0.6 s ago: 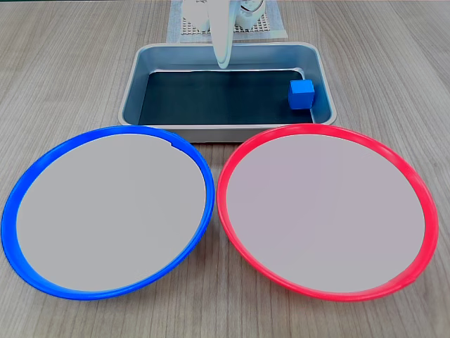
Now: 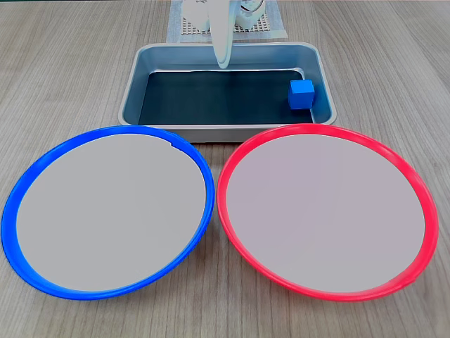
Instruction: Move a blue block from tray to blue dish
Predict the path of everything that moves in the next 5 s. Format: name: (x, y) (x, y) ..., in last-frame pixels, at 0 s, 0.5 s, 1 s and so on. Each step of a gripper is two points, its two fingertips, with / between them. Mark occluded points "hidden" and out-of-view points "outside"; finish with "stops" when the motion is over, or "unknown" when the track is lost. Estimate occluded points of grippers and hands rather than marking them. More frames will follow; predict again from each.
blue block: (301, 94) (301, 94) (301, 94) (301, 94) (301, 94) (300, 94) (289, 87) (245, 56) (103, 143) (113, 181) (124, 219)
white robot gripper: (221, 63)/(224, 68) (221, 60)/(223, 65) (221, 58)/(222, 62) (245, 59)/(244, 58) (282, 71)/(277, 58) (298, 104)/(291, 80) (290, 102)/(287, 83) (243, 71)/(244, 54) (101, 160)/(110, 137) outside outside

